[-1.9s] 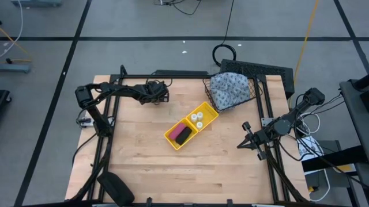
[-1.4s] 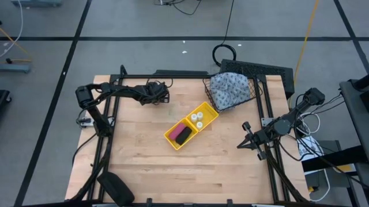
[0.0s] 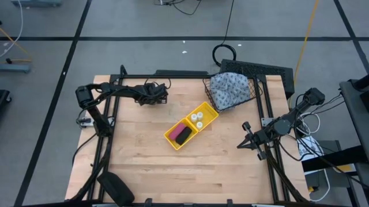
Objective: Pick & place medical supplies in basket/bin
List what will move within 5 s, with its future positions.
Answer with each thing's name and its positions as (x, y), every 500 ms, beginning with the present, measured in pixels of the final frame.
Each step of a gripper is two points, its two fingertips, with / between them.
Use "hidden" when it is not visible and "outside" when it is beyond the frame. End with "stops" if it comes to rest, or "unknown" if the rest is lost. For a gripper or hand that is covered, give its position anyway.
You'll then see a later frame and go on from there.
gray-brown bandage roll: (156, 98) (156, 98) (156, 98) (156, 98) (156, 98) (156, 98) (158, 98) (166, 105) (179, 124) (180, 132) (182, 135)
robot's left gripper: (150, 98)/(158, 99) (150, 97)/(157, 98) (149, 97)/(157, 97) (149, 96)/(157, 96) (150, 96)/(156, 96) (151, 96)/(155, 96) (152, 97)/(156, 98) (166, 100)/(170, 101) (180, 122)/(182, 125) (181, 128)/(183, 131) (181, 132)/(184, 135)

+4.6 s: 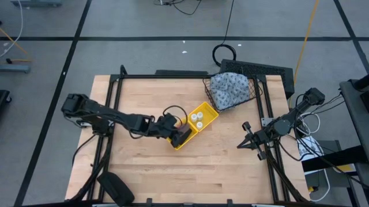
robot's left gripper: (181, 129)/(183, 133) (180, 132)/(183, 135) (180, 132)/(183, 135) (180, 133)/(183, 136) (180, 131)/(186, 135) (180, 118)/(184, 124) (147, 92)/(145, 105) (139, 96)/(140, 107) (143, 100)/(145, 109) (141, 99)/(143, 108) (143, 103)/(145, 112)

